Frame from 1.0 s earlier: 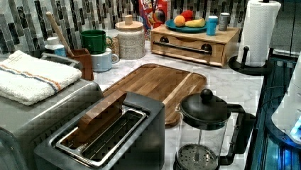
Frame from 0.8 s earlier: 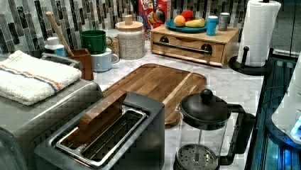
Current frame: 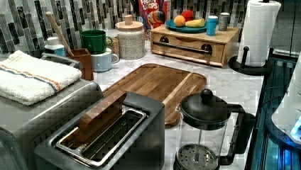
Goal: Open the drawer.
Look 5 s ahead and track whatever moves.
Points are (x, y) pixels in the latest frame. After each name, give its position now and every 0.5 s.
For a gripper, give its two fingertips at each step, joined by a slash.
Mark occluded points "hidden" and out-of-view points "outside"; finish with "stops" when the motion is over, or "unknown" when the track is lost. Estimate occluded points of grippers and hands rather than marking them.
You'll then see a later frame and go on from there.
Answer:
black robot gripper: outside (151, 16)/(157, 8) (154, 20)/(160, 13) (159, 31)/(165, 23) (163, 42)/(170, 34) (169, 46)/(176, 37) (170, 49)/(178, 40) (172, 55)/(181, 47) (177, 61)/(186, 54) (170, 59)/(181, 51) (164, 61)/(175, 54)

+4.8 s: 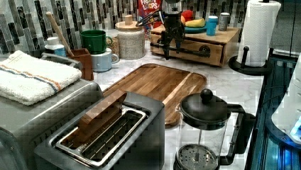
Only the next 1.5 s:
wooden drawer with black handle: (190, 46) (186, 50) (179, 55) (176, 56)
black robot gripper: (167, 60)/(178, 53) (160, 64)/(172, 57) (148, 72)/(161, 64) (144, 74)/(157, 67)

